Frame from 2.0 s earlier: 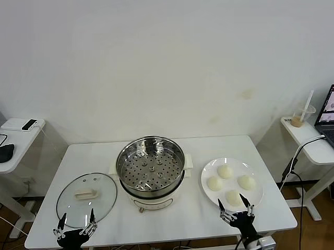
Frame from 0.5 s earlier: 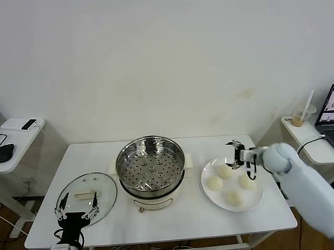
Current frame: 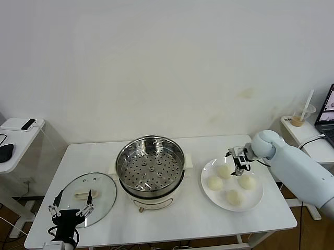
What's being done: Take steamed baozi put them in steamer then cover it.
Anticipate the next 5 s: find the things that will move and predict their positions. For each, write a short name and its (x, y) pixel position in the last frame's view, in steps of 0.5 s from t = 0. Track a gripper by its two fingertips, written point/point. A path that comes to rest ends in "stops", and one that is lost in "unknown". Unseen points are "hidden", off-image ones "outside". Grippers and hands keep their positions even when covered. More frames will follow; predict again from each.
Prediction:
white steamed baozi: (225, 171) (225, 171) (225, 171) (225, 171) (220, 161) (206, 136) (175, 128) (152, 139) (149, 148) (149, 150) (149, 151)
robot's left gripper: (61, 191)/(88, 190) (54, 190)/(82, 189) (52, 190)/(80, 189) (52, 190)/(80, 189) (53, 189)/(81, 187) (53, 188)/(81, 186) (49, 186)/(78, 184) (43, 187)/(72, 185) (41, 186)/(70, 184) (40, 185)/(70, 183) (40, 183)/(70, 180)
robot's right gripper: (228, 160)/(233, 176) (229, 162)/(234, 178) (226, 165)/(230, 179) (227, 166)/(230, 177) (226, 154)/(229, 166) (202, 122)/(206, 134) (158, 124)/(166, 136) (147, 139)/(157, 148) (143, 148)/(155, 154) (143, 145)/(159, 152) (147, 131)/(162, 144)

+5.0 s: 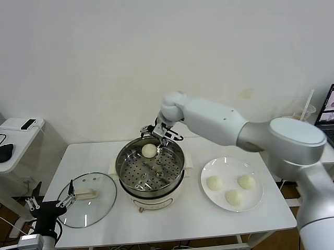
white steamed baozi: (215, 183) (215, 183) (215, 183) (215, 183) (215, 181) (215, 175) (214, 168) (209, 156) (183, 134) (147, 146) (131, 161)
robot's left gripper: (40, 183)/(70, 180) (39, 180)/(68, 177) (40, 179)/(69, 177) (38, 180)/(67, 178) (38, 180)/(67, 177) (37, 180)/(66, 177) (36, 178)/(66, 176) (37, 177)/(66, 175) (37, 175)/(66, 173) (32, 173)/(62, 171) (31, 174)/(61, 171)
robot's right gripper: (147, 131)/(162, 144) (183, 126)/(192, 144) (210, 150)/(216, 169) (217, 171)/(222, 189) (215, 174)/(219, 192) (216, 177)/(219, 190) (215, 172)/(218, 183) (208, 140)/(211, 152) (173, 126)/(175, 139) (142, 146)/(144, 159) (134, 157)/(134, 170)

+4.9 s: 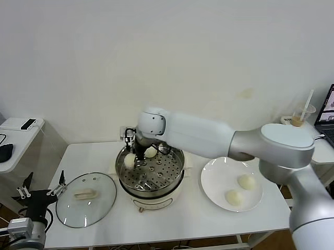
white steamed baozi: (234, 197) (234, 197) (234, 197) (234, 197) (234, 197) (234, 197) (234, 197) (235, 197) (235, 196) (233, 190) (220, 163)
robot's left gripper: (31, 174)/(61, 171) (31, 173)/(61, 171) (32, 172)/(61, 170) (31, 172)/(61, 170) (33, 172)/(62, 170) (42, 175)/(69, 173) (42, 179)/(69, 177) stops
robot's right gripper: (134, 157)/(134, 169) (135, 157)/(135, 170) (138, 149)/(139, 168) (162, 132)/(167, 151) (212, 143)/(219, 162) (238, 168)/(245, 188) (238, 181)/(244, 200) (234, 188)/(240, 206) (233, 191)/(238, 205) (237, 185)/(240, 197) (228, 156)/(231, 169)

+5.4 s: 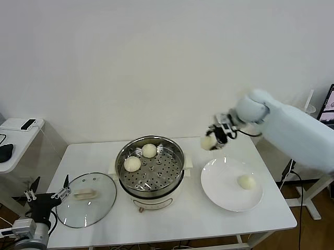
white steamed baozi: (209, 142) (183, 155) (157, 167) (146, 175) (145, 179) stops
robot's left gripper: (38, 178)/(66, 176) (33, 178)/(61, 175) (28, 179)/(57, 175) (27, 178)/(56, 175) (27, 177)/(56, 174) (30, 175)/(59, 172) (36, 172)/(63, 170) (46, 174)/(72, 172) (49, 175)/(75, 174) (47, 176)/(73, 174) (50, 175)/(76, 173)
robot's right gripper: (198, 134)/(202, 148) (159, 147)/(167, 159) (144, 166)/(155, 175) (140, 175)/(152, 182) (138, 169)/(156, 180) (156, 143)/(170, 158) (206, 137)/(213, 155) (241, 156)/(247, 174) (250, 172)/(255, 189) (246, 173)/(251, 191) (245, 175)/(248, 188)

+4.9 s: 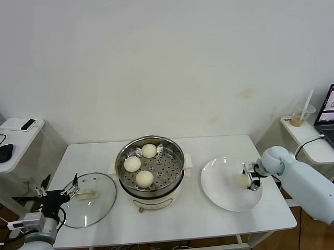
white steamed baozi: (245, 181) (246, 176) (232, 159) (206, 139) (172, 144) (165, 156) (163, 162) stops
robot's left gripper: (50, 175)/(75, 174) (50, 174)/(76, 173) (50, 174)/(76, 173) (49, 172)/(75, 171) (46, 172)/(72, 171) (42, 172)/(68, 171) (41, 173)/(67, 171) (40, 172)/(67, 170) (42, 172)/(69, 170) (52, 175)/(78, 174) (53, 178)/(77, 185)
robot's right gripper: (245, 175)/(248, 189) (246, 174)/(249, 185) (236, 152)/(239, 164) (200, 130)/(203, 143) (165, 142)/(167, 155) (163, 154)/(164, 167) (164, 156)/(165, 170) (165, 147)/(167, 165) (165, 133)/(160, 152) (189, 122)/(173, 137) (250, 146)/(228, 151)

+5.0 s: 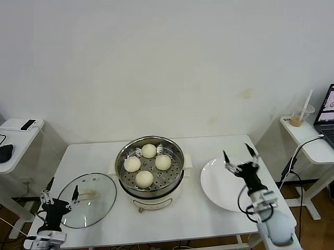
glass lid with cream handle: (87, 200) (87, 200) (87, 200) (87, 200) (87, 200) (86, 200) (83, 198) (74, 194) (65, 181) (65, 167) (90, 157)
robot's left gripper: (53, 178)/(77, 185) (74, 187)/(83, 200) (78, 187)/(83, 200) (77, 180)/(81, 194) (78, 176)/(82, 189) (80, 178)/(83, 186) (81, 182)/(82, 183) (72, 177)/(72, 178) (48, 165)/(49, 167) (56, 146)/(57, 148) (89, 137)/(90, 139)
robot's right gripper: (250, 146)/(228, 151) (275, 172)/(252, 173) (279, 186)/(255, 185) (277, 193)/(253, 193) (274, 195)/(251, 195) (271, 196)/(248, 196) (270, 196)/(246, 197) (267, 194)/(244, 196) (267, 194)/(243, 196) (263, 194)/(239, 197) (263, 193)/(240, 195)

